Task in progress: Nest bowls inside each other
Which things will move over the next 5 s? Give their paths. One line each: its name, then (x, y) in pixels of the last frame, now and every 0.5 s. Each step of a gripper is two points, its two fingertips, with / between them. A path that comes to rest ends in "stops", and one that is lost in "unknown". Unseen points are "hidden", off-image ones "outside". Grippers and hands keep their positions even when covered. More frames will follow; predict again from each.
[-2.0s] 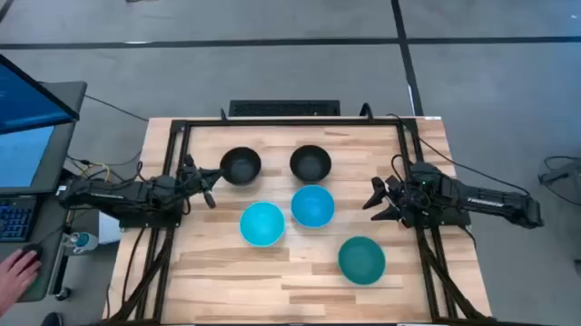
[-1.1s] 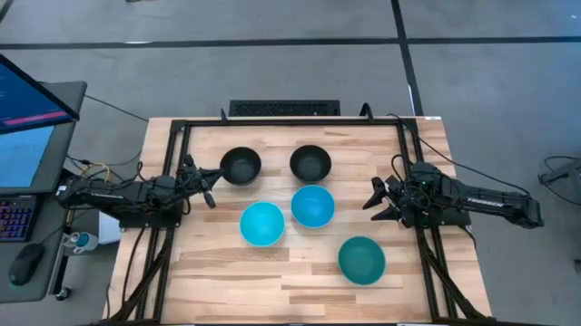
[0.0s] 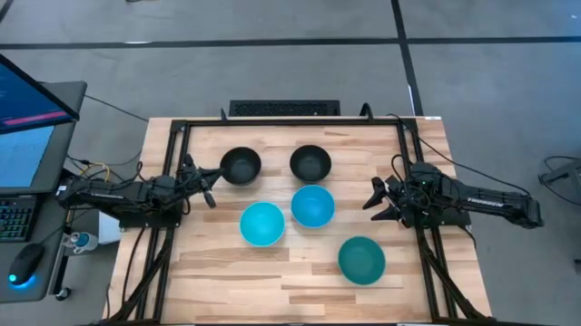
robot's right gripper: (371, 219)/(363, 208) (372, 219)/(363, 209) (367, 210)/(360, 196) (374, 162)/(368, 157) (373, 157)/(365, 160) (362, 170)/(368, 165) (387, 202)/(395, 192) (380, 250)/(386, 237) (369, 250)/(377, 238) (363, 247)/(371, 235) (368, 239)/(378, 228)

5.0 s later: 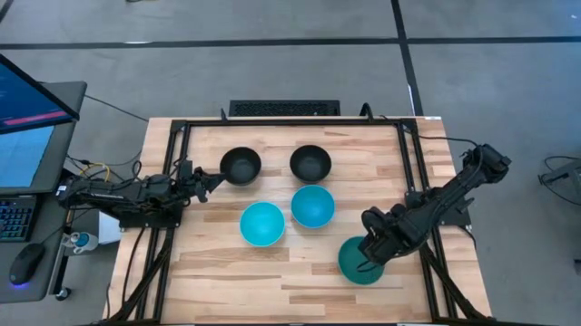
dark green bowl: (361, 260) (362, 256) (362, 255) (353, 249) (344, 223) (337, 212) (328, 206) (317, 204) (307, 202) (298, 197) (299, 197)
blue bowl: (312, 206) (312, 206) (312, 206) (312, 206) (305, 202) (301, 201) stops
robot's right gripper: (369, 237)/(379, 226) (370, 244)/(380, 234) (369, 240)/(375, 235) (365, 235)/(365, 234) (355, 207)/(355, 207) (352, 201)/(352, 201) (343, 194)/(343, 194) (342, 192)/(342, 192) (318, 189)/(318, 188) (308, 184)/(308, 184) (309, 182)/(311, 180)

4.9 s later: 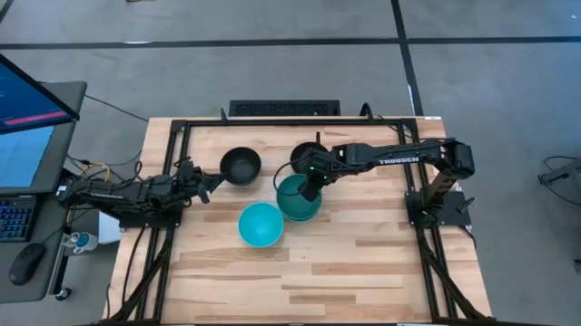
robot's right gripper: (309, 182)/(311, 180) (311, 191)/(317, 184) (308, 186)/(315, 178) (305, 163)/(312, 156) (323, 145)/(333, 137) (320, 147)/(328, 141) (320, 150)/(327, 145) (322, 146)/(327, 142) (322, 146)/(325, 144) stops

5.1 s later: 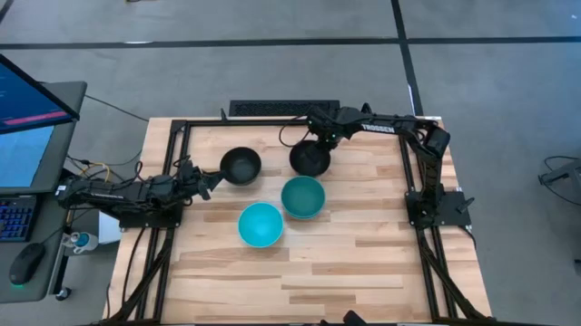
black bowl: (310, 159) (308, 155) (310, 160) (306, 174) (303, 187) (300, 198) (300, 197) (300, 196) (299, 195) stops
robot's right gripper: (321, 149)/(322, 148) (320, 143)/(320, 143) (321, 146)/(321, 146) (315, 159)/(315, 159) (314, 177)/(315, 176) (313, 184)/(314, 182) (309, 188)/(317, 178) (310, 181)/(311, 179) (306, 180)/(308, 179) (303, 180)/(306, 176) (303, 177)/(308, 170)

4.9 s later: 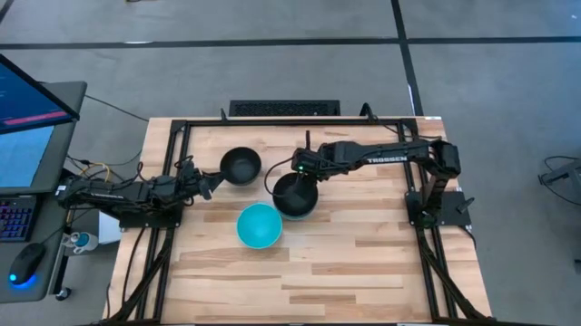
black bowl: (241, 167) (241, 167) (241, 167) (241, 167) (241, 167) (241, 167) (241, 166) (241, 164) (240, 167) (245, 166) (252, 164)
robot's left gripper: (226, 172)/(227, 173) (226, 171)/(227, 173) (225, 181)/(227, 183) (227, 184)/(228, 188) (234, 174)/(234, 179) (229, 181)/(229, 185) (230, 182)/(229, 187) (235, 182)/(235, 186) (240, 183)/(239, 186) (240, 187)/(240, 187) (254, 187)/(254, 188)
robot's right gripper: (304, 178)/(309, 170) (290, 168)/(293, 164) (277, 152)/(279, 149) (283, 151)/(286, 148) (289, 158)/(292, 154) (293, 154)/(295, 151) (292, 154)/(295, 150) (293, 152)/(296, 149) (294, 153)/(296, 149) (303, 144)/(306, 141) (315, 136)/(318, 132)

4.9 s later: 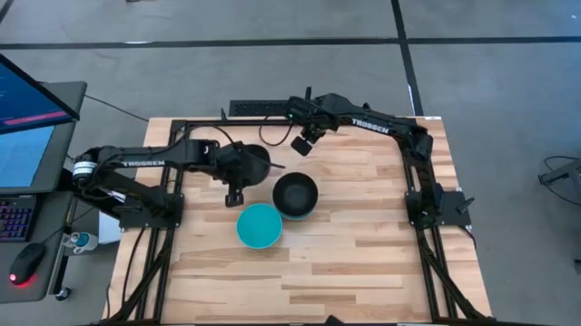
black bowl: (249, 165) (267, 162) (282, 168) (290, 184) (295, 191) stops
robot's left gripper: (252, 184)/(252, 184) (267, 192)/(267, 192) (281, 194)/(281, 194) (294, 208)/(294, 208) (298, 214)/(298, 214) (298, 215)/(298, 216) (297, 207)/(298, 216) (276, 199)/(276, 200) (259, 199)/(260, 202) (246, 202)/(247, 209) (250, 204)/(252, 213)
robot's right gripper: (311, 135)/(313, 132) (323, 143)/(325, 140) (336, 150)/(339, 147) (336, 153)/(338, 150) (335, 152)/(337, 149) (335, 153)/(338, 150) (335, 152)/(338, 150) (329, 158)/(332, 155) (333, 128)/(336, 125) (329, 135)/(333, 132) (327, 137)/(334, 131)

